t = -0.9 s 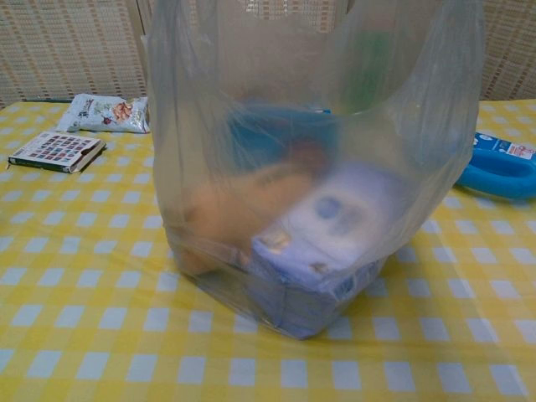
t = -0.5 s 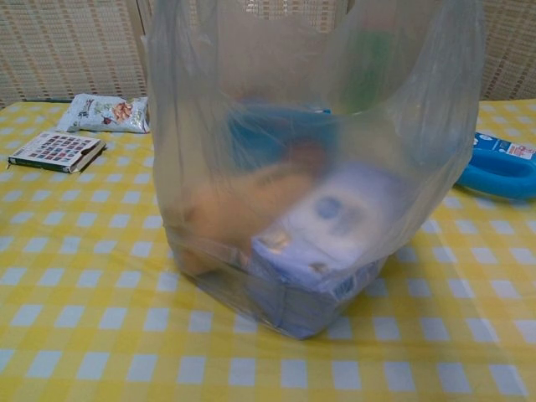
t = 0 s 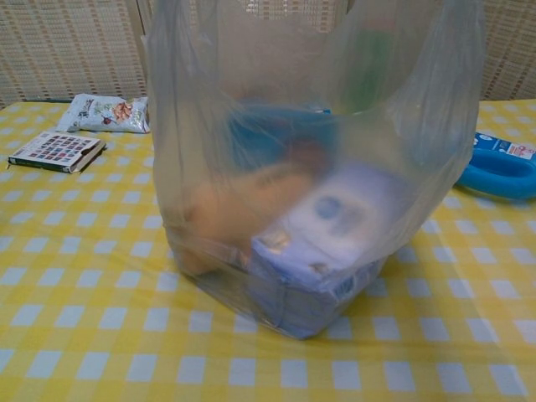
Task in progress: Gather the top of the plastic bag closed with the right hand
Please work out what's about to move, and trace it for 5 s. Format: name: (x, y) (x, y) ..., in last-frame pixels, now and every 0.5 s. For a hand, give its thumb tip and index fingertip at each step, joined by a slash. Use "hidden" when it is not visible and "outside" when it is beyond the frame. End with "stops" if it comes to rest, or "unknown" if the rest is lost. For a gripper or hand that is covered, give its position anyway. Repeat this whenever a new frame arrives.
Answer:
translucent plastic bag with items: (305, 161) (307, 160) (308, 161) (299, 163) (292, 166) (290, 168) (284, 167) (279, 163) (277, 157) (280, 151) (281, 144)
right robot hand: outside (502, 158)/(419, 0) (450, 169)/(363, 16) (381, 175)/(297, 32) (324, 158)/(249, 21) (278, 149)/(213, 10) (243, 134)/(186, 9) (210, 108)/(155, 2) (180, 64)/(144, 0) (189, 0)/(157, 0) (205, 0)/(176, 0)

